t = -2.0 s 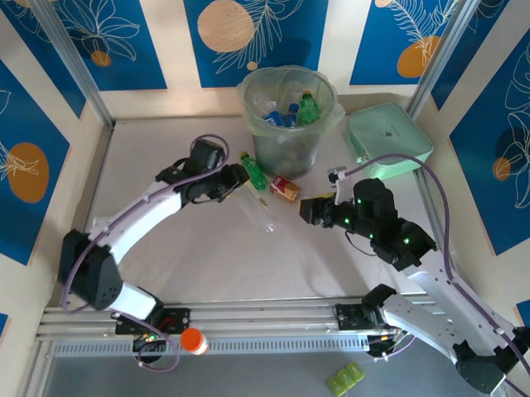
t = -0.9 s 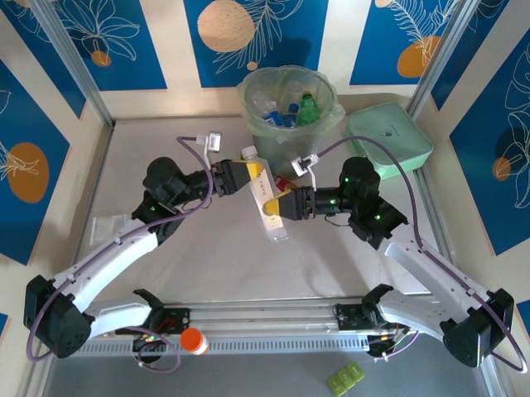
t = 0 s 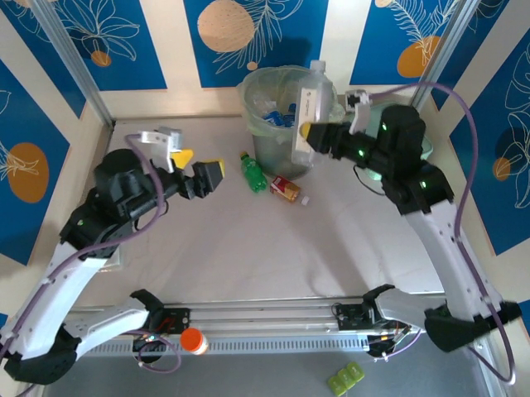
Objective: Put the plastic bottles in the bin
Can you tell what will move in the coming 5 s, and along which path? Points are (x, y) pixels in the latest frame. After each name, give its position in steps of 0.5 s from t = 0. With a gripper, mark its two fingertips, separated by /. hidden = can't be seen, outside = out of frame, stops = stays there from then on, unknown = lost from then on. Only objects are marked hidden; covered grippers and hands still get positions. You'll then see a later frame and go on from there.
clear bottle with white label: (311, 115) (310, 75) (290, 93) (287, 104) (287, 109) stops
robot's left gripper: (195, 152)/(223, 160) (198, 177)/(226, 185) (199, 180)/(227, 188) (201, 183)/(229, 190) (199, 182)/(228, 189) (197, 183)/(226, 189) (190, 183)/(220, 188) (185, 191)/(216, 195) stops
robot's right gripper: (306, 128)/(317, 127) (305, 78)/(319, 79) (288, 106)/(301, 103) (278, 109)/(298, 100) (289, 90)/(303, 87) (281, 101)/(291, 99) (290, 88)/(306, 84) (307, 177)/(320, 175) (312, 193)/(323, 198) (304, 195)/(311, 202) (304, 196)/(309, 203)

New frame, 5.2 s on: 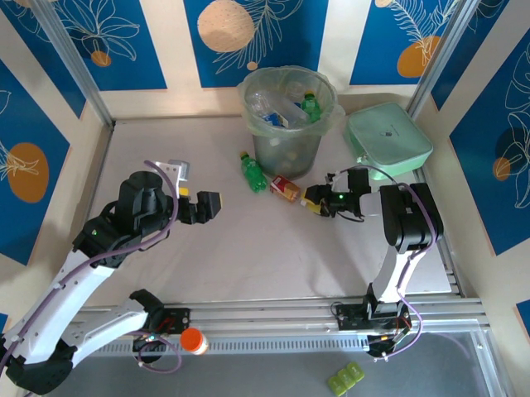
amber bottle with red label: (288, 190) (285, 188) (282, 182) (263, 190) (260, 189) (259, 184) (271, 165) (286, 143) (296, 85) (292, 82) (293, 86)
robot's left gripper: (189, 191)/(218, 195) (189, 191)/(218, 195) (192, 190)/(222, 193) (219, 181)/(239, 173) (240, 178)/(250, 173) (245, 175)/(249, 173) (245, 169)/(247, 166) (206, 166)/(221, 164) (198, 182)/(220, 182) stops
robot's right gripper: (301, 197)/(306, 204) (300, 200)/(303, 204) (299, 196)/(301, 199) (285, 203)/(287, 204) (280, 201)/(282, 202) (278, 197)/(281, 199) (276, 193)/(276, 193) (295, 173)/(297, 172) (307, 97)/(313, 98) (300, 93)/(306, 94) (283, 106)/(297, 106)

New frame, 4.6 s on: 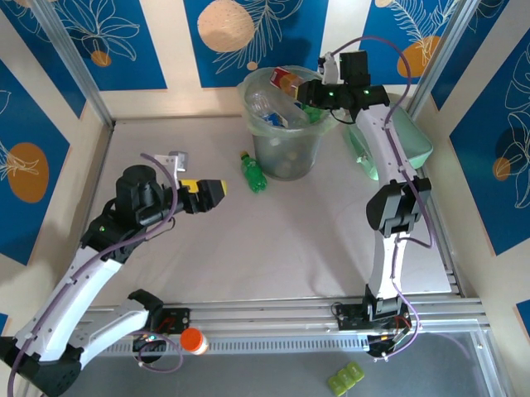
green bottle with yellow cap: (253, 173) (253, 173) (253, 173) (253, 173) (253, 173) (253, 173) (250, 172) (242, 171) (239, 175) (250, 187) (269, 170)
robot's left gripper: (200, 182)/(223, 183) (201, 182)/(224, 182) (193, 178)/(219, 176) (208, 176)/(233, 163) (233, 173)/(252, 157) (241, 177)/(256, 163) (245, 173)/(254, 165) (231, 169)/(242, 162) (234, 171)/(243, 175) (245, 186)/(249, 194) (248, 188)/(250, 195)
robot's right gripper: (298, 95)/(304, 96) (283, 106)/(298, 106) (294, 100)/(313, 101) (315, 101)/(331, 103) (329, 155)/(341, 160) (326, 172)/(336, 175) (325, 177)/(334, 179) (320, 179)/(329, 180) (283, 183)/(293, 181) (256, 162)/(266, 156) (247, 169)/(251, 166)

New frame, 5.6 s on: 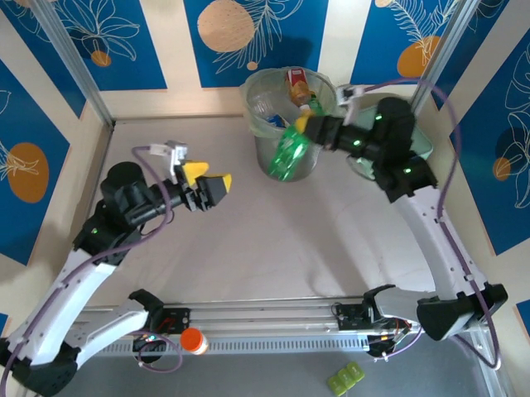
green bottle with yellow cap: (291, 148) (336, 82) (330, 81) (320, 100) (320, 101) (318, 103) stops
robot's left gripper: (209, 166)/(230, 176) (197, 172)/(224, 180) (201, 172)/(227, 180) (203, 173)/(230, 181) (204, 173)/(230, 181) (203, 173)/(230, 181) (201, 173)/(229, 180) (177, 169)/(209, 177) (180, 184)/(211, 202) (155, 195)/(186, 201) (161, 185)/(190, 190)
robot's right gripper: (298, 122)/(303, 122) (354, 52)/(359, 57) (341, 58)/(348, 61) (323, 78)/(330, 79) (317, 77)/(335, 80) (324, 76)/(333, 77) (318, 89)/(326, 90) (313, 71)/(346, 69) (315, 174)/(344, 163) (339, 191)/(368, 189) (339, 193)/(366, 194)

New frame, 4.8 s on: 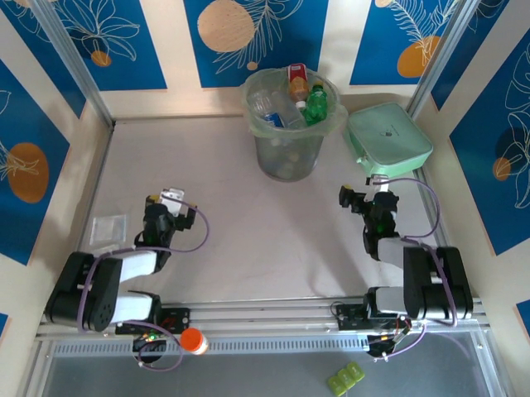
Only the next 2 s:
robot's left gripper: (159, 197)/(188, 204) (155, 193)/(184, 194) (154, 190)/(183, 191) stops
robot's right gripper: (348, 187)/(377, 189) (337, 181)/(364, 181) stops

